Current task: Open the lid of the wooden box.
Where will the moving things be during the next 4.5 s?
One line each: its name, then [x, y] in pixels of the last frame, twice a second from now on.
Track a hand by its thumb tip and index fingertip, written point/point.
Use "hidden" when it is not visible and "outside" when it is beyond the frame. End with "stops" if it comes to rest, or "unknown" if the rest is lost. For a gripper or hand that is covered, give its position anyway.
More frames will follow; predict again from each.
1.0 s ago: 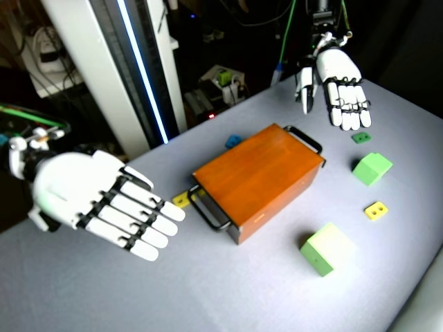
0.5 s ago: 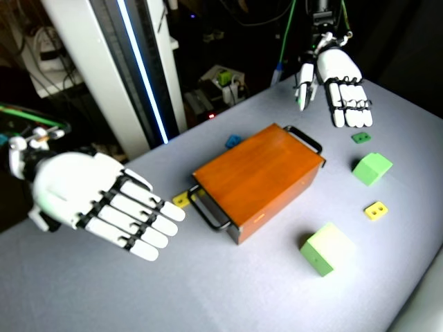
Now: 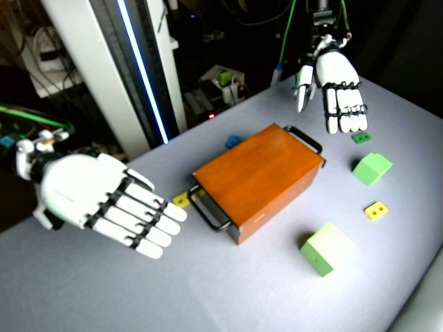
wooden box lid: [258, 174] [258, 174] [258, 174] [258, 174] [260, 172] [263, 170] [271, 170] [293, 197] [311, 233] [310, 232]
left robot hand: [152, 189]/[184, 216] [156, 195]/[188, 223] [163, 195]/[195, 221] [170, 196]/[203, 219] [173, 193]/[207, 217] [175, 190]/[211, 214] [178, 188]/[213, 213] [183, 194]/[216, 220] [186, 198]/[222, 224] [185, 194]/[221, 214]
right robot hand: [300, 111]/[332, 132] [295, 113]/[324, 138] [290, 115]/[316, 140] [284, 118]/[308, 142] [283, 117]/[307, 141] [284, 114]/[311, 136] [289, 114]/[321, 134] [301, 119]/[341, 135] [309, 120]/[354, 130] [309, 117]/[356, 123]

